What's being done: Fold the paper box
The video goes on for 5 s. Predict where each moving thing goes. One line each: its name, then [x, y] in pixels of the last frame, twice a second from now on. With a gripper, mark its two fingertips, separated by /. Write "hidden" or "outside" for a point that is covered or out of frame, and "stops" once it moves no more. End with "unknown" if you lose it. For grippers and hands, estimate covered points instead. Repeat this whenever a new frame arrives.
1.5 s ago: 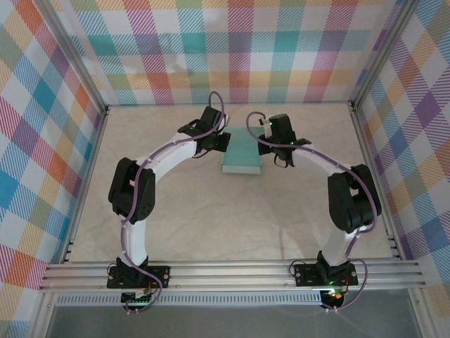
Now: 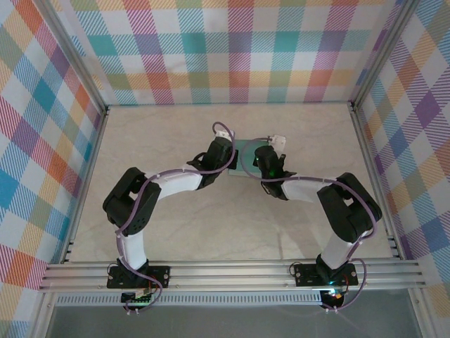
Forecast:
robot's left gripper: [232, 150]/[232, 150] [231, 153]/[231, 153] [229, 157]/[229, 157] [229, 163]/[229, 163] [229, 169]/[229, 169] [229, 171]/[230, 171] [224, 172]/[235, 176] [212, 173]/[235, 182] [221, 139]/[243, 138] [225, 163]/[238, 162] [226, 167]/[236, 165]
robot's right gripper: [267, 149]/[268, 149] [266, 152]/[266, 152] [265, 153]/[265, 153] [264, 158]/[264, 158] [254, 161]/[267, 162] [259, 171]/[282, 170] [273, 161]/[298, 161] [273, 147]/[293, 154] [264, 156]/[282, 164] [265, 161]/[281, 166] [266, 164]/[279, 169]

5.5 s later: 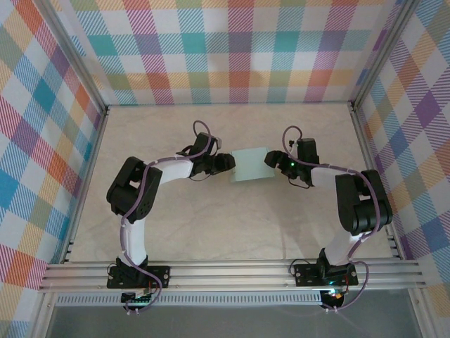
light teal paper box: [252, 165] [250, 163] [248, 162] [249, 159] [254, 153] [255, 150] [253, 148] [253, 150] [253, 150] [252, 157] [249, 172]
robot's left gripper: [225, 167]/[233, 164] [224, 167]/[229, 165] [223, 168]/[228, 165] [214, 168]/[227, 163] [222, 156]/[242, 173] [231, 154]/[241, 172] [231, 152]/[240, 166] [233, 154]/[239, 164] [235, 157]/[238, 163] [234, 161]/[237, 167] [230, 168]/[234, 177]
robot's right gripper: [267, 159]/[279, 166] [265, 158]/[277, 166] [259, 157]/[265, 163] [262, 155]/[265, 160] [268, 150]/[271, 156] [270, 147]/[271, 154] [270, 145]/[271, 152] [270, 146]/[271, 153] [270, 147]/[271, 154] [278, 140]/[283, 153] [288, 153]/[303, 154]

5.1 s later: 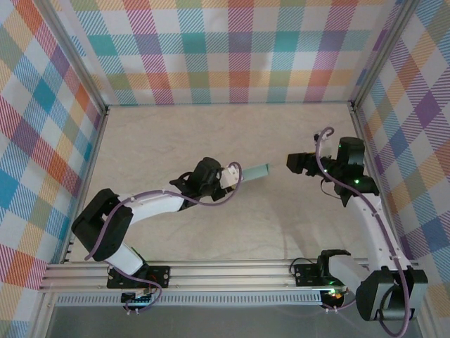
robot's left gripper: [227, 175]/[231, 183] [224, 180]/[228, 187] [225, 182]/[228, 189] [225, 182]/[228, 189] [227, 180]/[230, 188] [229, 179]/[233, 187] [225, 175]/[233, 189] [217, 167]/[236, 182] [218, 171]/[229, 176] [220, 175]/[225, 178] [222, 176]/[224, 177]
robot's right gripper: [286, 157]/[302, 155] [265, 167]/[273, 161] [264, 170]/[268, 165] [268, 171]/[268, 171] stops

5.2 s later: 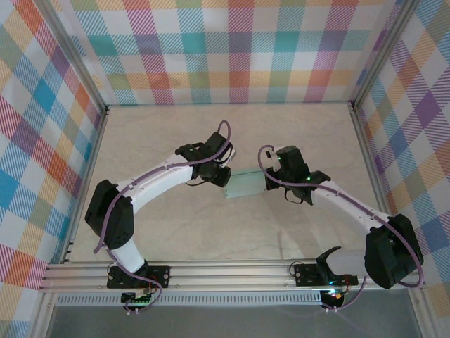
robot's left gripper: [221, 177]/[225, 179] [222, 175]/[225, 177] [222, 177]/[224, 178] [223, 178]/[223, 178] [224, 174]/[224, 174] [224, 173]/[224, 173] [224, 171]/[224, 171] [223, 173]/[223, 173] [223, 173]/[223, 173] [222, 175]/[224, 175] [212, 182]/[224, 184]
robot's right gripper: [267, 173]/[267, 173] [267, 173]/[267, 173] [267, 173]/[267, 173] [267, 173]/[267, 173] [267, 173]/[267, 173] [266, 173]/[266, 173] [265, 173]/[265, 173] [261, 179]/[269, 176] [258, 164]/[277, 164] [257, 168]/[266, 171] [257, 168]/[265, 171]

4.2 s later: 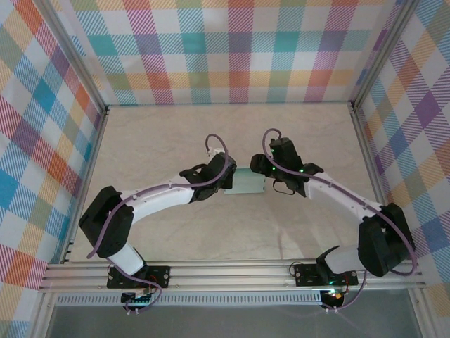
robot's left gripper: [224, 174]/[224, 174] [217, 176]/[225, 177] [207, 184]/[223, 187] [212, 180]/[236, 183] [217, 179]/[225, 176] [219, 184]/[225, 182] [222, 182]/[225, 181] [224, 181]/[227, 179] [224, 181]/[227, 180] [224, 181]/[227, 179] [219, 181]/[229, 178]
robot's right gripper: [254, 162]/[269, 165] [258, 169]/[266, 172] [257, 168]/[265, 171] [256, 166]/[263, 169] [256, 167]/[264, 170] [256, 168]/[264, 171] [256, 165]/[264, 167] [259, 172]/[272, 176] [266, 172]/[267, 172] [263, 172]/[269, 176] [262, 170]/[269, 174]

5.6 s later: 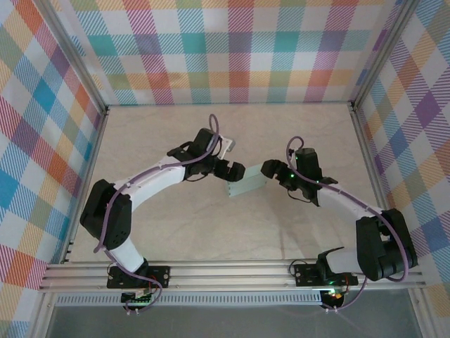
light teal paper box: [247, 180] [248, 180] [249, 179] [249, 179] [247, 176] [233, 165] [229, 161] stops
robot's left gripper: [221, 164]/[241, 172] [246, 161]/[252, 175] [253, 165]/[256, 179] [256, 170]/[259, 181] [255, 171]/[257, 179] [239, 156]/[241, 165] [234, 149]/[243, 172] [171, 149]/[195, 156] [145, 169]/[170, 170] [144, 163]/[167, 162] [153, 154]/[175, 155]
robot's right gripper: [263, 168]/[276, 176] [280, 166]/[293, 175] [283, 172]/[297, 182] [283, 173]/[296, 183] [283, 173]/[296, 183] [282, 173]/[296, 183] [278, 170]/[295, 180] [279, 156]/[301, 157] [295, 166]/[318, 165] stops

